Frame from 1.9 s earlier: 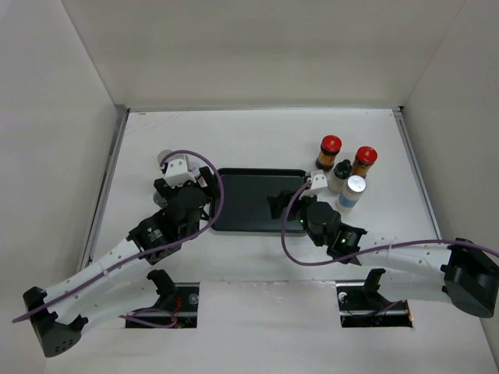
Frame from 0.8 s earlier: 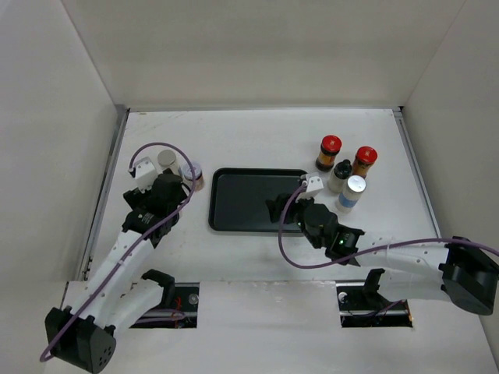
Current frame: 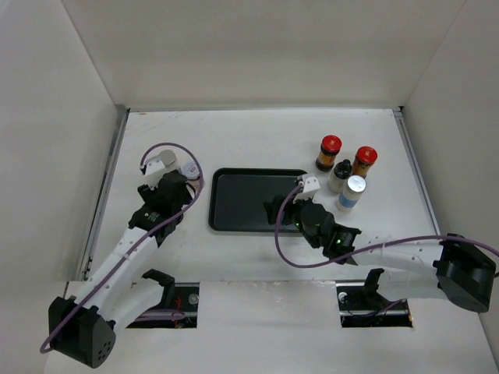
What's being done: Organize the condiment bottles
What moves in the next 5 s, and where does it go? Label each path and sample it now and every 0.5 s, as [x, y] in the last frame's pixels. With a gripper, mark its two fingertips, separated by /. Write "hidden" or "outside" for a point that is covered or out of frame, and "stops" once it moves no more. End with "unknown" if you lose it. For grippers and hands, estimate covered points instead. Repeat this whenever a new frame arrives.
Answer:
grinder with dark clear cap: hidden [222, 184] [228, 177] stops
short jar with white lid: [193, 176] hidden [193, 176] [193, 176] hidden hidden hidden hidden hidden [227, 208] [227, 208]
robot's left gripper: [160, 198]/[179, 190] [206, 172]/[225, 169] [218, 166]/[237, 165] [214, 158]/[241, 156] [178, 172]/[203, 164] [182, 176]/[201, 169] [184, 183]/[201, 178] [209, 195]/[229, 194] [215, 202]/[240, 201] [169, 176]/[195, 162] [155, 168]/[178, 154]
robot's right gripper: [265, 202]/[286, 196] [279, 194]/[285, 193] [279, 192]/[287, 191] [280, 192]/[289, 191] [281, 191]/[291, 190] [277, 194]/[292, 192] [277, 192]/[292, 190] [278, 192]/[292, 190] [289, 190]/[290, 190] [288, 191]/[290, 191] [285, 193]/[289, 193]

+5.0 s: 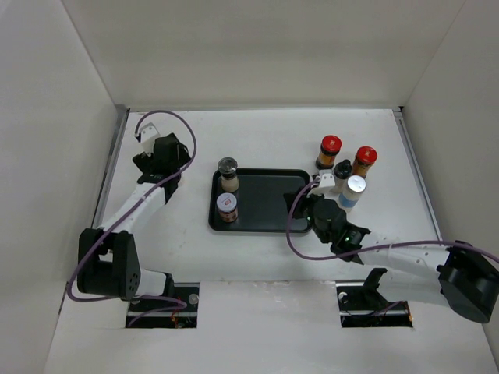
white shaker with silver lid: hidden hidden [239, 139] [255, 164] [253, 173] stops
blue-label shaker with silver lid: [351, 193] [351, 193] [351, 193] [351, 193] [351, 193] [351, 193] [351, 193] hidden [351, 193] [350, 193] [301, 181]
robot's left gripper: [155, 168]/[178, 154] [159, 161]/[175, 153] [217, 121]/[238, 118] [249, 151]/[268, 152] [242, 162]/[260, 162] [240, 161]/[266, 161] [237, 137]/[266, 135] [175, 171]/[185, 166] [178, 188]/[188, 182] stops
robot's right gripper: [284, 194]/[289, 193] [283, 194]/[288, 194] [286, 192]/[289, 191] [292, 189]/[296, 188] [292, 188]/[297, 188] [291, 188]/[299, 188] [300, 185]/[301, 185] [325, 176]/[343, 181] [347, 176]/[371, 186] [348, 179]/[365, 186] [296, 167]/[315, 168]

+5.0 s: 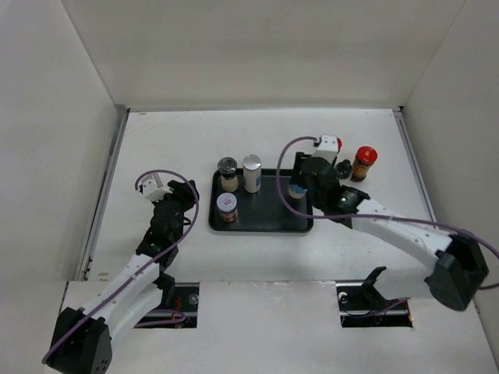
blue-label shaker with silver lid: [299, 180] [275, 174] [271, 173] stops
white bottle with black cap: [339, 176] [339, 176] [339, 176] hidden hidden hidden [295, 175] stops
robot's right gripper: [296, 167]/[314, 168] [266, 160]/[283, 160] [293, 146]/[307, 147] [335, 168]/[358, 176] [333, 168]/[352, 174] [329, 169]/[347, 174] [296, 166]/[313, 168] [287, 168]/[308, 170] [321, 139]/[345, 147] [319, 144]/[340, 149] [325, 147]/[345, 151]

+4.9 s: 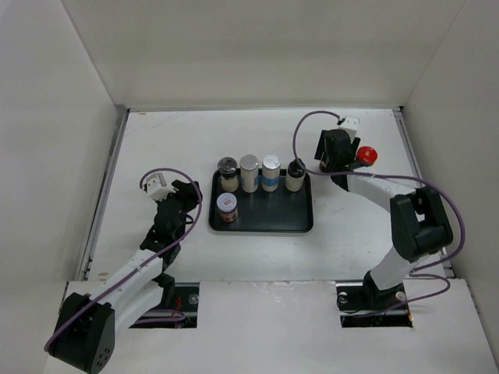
sauce jar with red lid: [331, 154] [303, 152] [262, 191] [258, 199] [257, 204] stops
sauce jar with red lid: [363, 164] [363, 164] [363, 164] [363, 164] [363, 164] hidden hidden hidden [304, 196] [296, 198] [293, 200]
robot's left gripper: [184, 188]/[195, 182] [184, 187]/[194, 181] [183, 187]/[194, 180] [183, 188]/[194, 181] [183, 187]/[194, 181] [183, 187]/[194, 180] [185, 187]/[196, 181] [185, 188]/[196, 182] [182, 189]/[198, 180] [174, 195]/[197, 181] [176, 188]/[199, 174]
robot's right gripper: [324, 148]/[343, 153] [293, 146]/[316, 145] [255, 191]/[274, 184] [246, 202]/[266, 196] [259, 182]/[284, 179] [357, 146]/[379, 160] [355, 153]/[376, 164] [350, 159]/[368, 167] [313, 183]/[334, 185] [284, 198]/[304, 196] [284, 181]/[311, 181]

